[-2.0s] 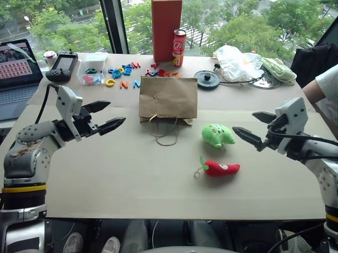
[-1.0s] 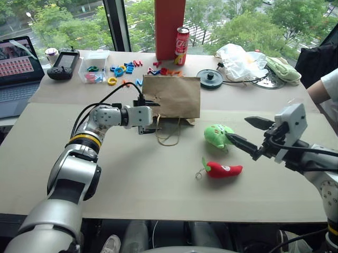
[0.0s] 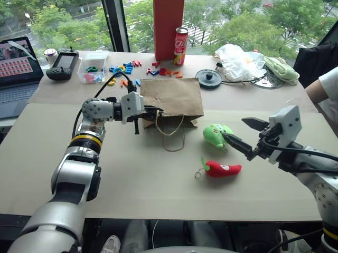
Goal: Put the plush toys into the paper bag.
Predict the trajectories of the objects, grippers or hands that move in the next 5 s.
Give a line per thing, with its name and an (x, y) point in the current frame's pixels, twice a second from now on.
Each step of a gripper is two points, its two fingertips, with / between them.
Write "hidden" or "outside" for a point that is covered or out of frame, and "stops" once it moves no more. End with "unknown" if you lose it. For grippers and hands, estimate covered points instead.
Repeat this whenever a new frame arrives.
green plush toy: (218, 135) (218, 135) (218, 135) (218, 135) (218, 135) (220, 134) (217, 135) (216, 132) (214, 115) (207, 99) (193, 108)
left gripper: (163, 110)/(163, 112) (157, 102)/(157, 104) (160, 99)/(160, 101) (158, 93)/(158, 95) (156, 75)/(157, 77) (156, 81)/(156, 83) (156, 83)/(157, 85) (157, 84)/(157, 86) (157, 82)/(158, 84) (158, 81)/(159, 83) (161, 82)/(161, 84)
right gripper: (241, 119)/(221, 133) (204, 124)/(186, 139) (181, 120)/(172, 127) (172, 131)/(168, 135) (171, 131)/(167, 135) (188, 121)/(181, 127) (212, 117)/(198, 124) (220, 125)/(207, 137) (219, 112)/(210, 120) (214, 99)/(207, 105) (199, 106)/(194, 113)

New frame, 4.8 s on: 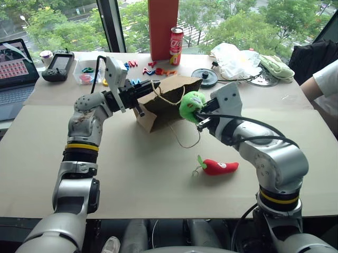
green plush toy: (193, 107) (192, 110) (179, 107) (175, 103) (171, 104) (171, 104) (171, 104) (172, 104) (173, 104) (172, 106) hidden
red chili plush toy: (220, 168) (220, 168) (220, 168) (220, 168) (220, 168) (220, 168) (220, 168) (218, 166) (205, 139) (187, 114) hidden
left gripper: (160, 81)/(161, 83) (162, 82)/(162, 84) (167, 85)/(168, 87) (170, 86)/(170, 88) (169, 86)/(169, 88) (167, 86)/(167, 88) (167, 86)/(167, 89) (167, 87)/(167, 89) (167, 87)/(168, 89) (169, 88)/(170, 90) (170, 89)/(171, 91)
right gripper: (201, 106)/(196, 113) (195, 105)/(190, 112) (178, 102)/(173, 107) (174, 96)/(165, 105) (190, 97)/(180, 108) (228, 141)/(214, 156) (229, 161)/(222, 176) (228, 166)/(224, 172) (213, 138)/(209, 144) (194, 113)/(190, 119) (158, 110)/(154, 115)

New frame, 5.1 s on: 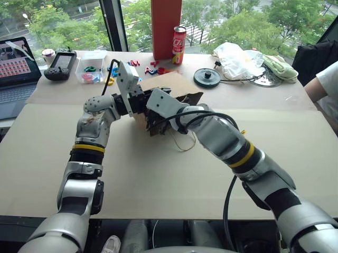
brown paper bag: (166, 103) (168, 104) (167, 105) (168, 104) (171, 103) (173, 104) (171, 111) stops
green plush toy: hidden hidden (171, 108) (172, 108) (174, 106) (178, 99) (176, 106) stops
red chili plush toy: hidden (171, 118) (170, 118) (170, 117) (172, 113) (177, 106) (173, 113) stops
left gripper: (171, 89)/(171, 91) (171, 90)/(171, 92) (171, 90)/(171, 92) (171, 90)/(171, 92) (168, 85)/(169, 87) (160, 71)/(161, 73) (158, 86)/(160, 89) (146, 93)/(154, 98) (137, 104)/(150, 111) (141, 115)/(152, 126) (148, 118)/(160, 132)
right gripper: (151, 110)/(147, 115) (168, 106)/(160, 117) (180, 130)/(178, 142) (175, 132)/(173, 137) (184, 122)/(182, 126) (195, 101)/(193, 105) (188, 105)/(185, 110) (197, 103)/(187, 115) (200, 110)/(189, 123) (183, 125)/(181, 127) (173, 117)/(171, 120)

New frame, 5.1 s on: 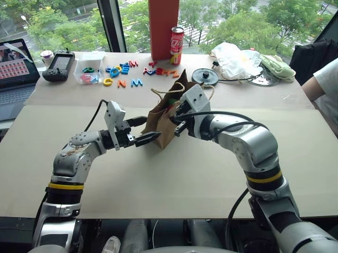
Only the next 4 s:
brown paper bag: (172, 111) (171, 112) (171, 114) (169, 111) (167, 107) (167, 118) (166, 144) (167, 149) (166, 145)
green plush toy: (175, 107) hidden hidden hidden hidden hidden hidden (177, 145) (177, 144)
red chili plush toy: (172, 113) hidden hidden hidden hidden hidden hidden hidden (164, 144)
left gripper: (149, 118)/(162, 133) (154, 119)/(163, 129) (160, 118)/(164, 122) (159, 116)/(161, 118) (154, 111)/(156, 113) (151, 118)/(152, 120) (149, 136)/(150, 140) (140, 135)/(142, 150) (120, 125)/(120, 139)
right gripper: (171, 116)/(169, 118) (170, 115)/(168, 117) (169, 114)/(167, 117) (185, 113)/(183, 115) (212, 111)/(211, 113) (228, 113)/(228, 115) (229, 126)/(229, 128) (226, 135)/(226, 137) (226, 139)/(226, 141)

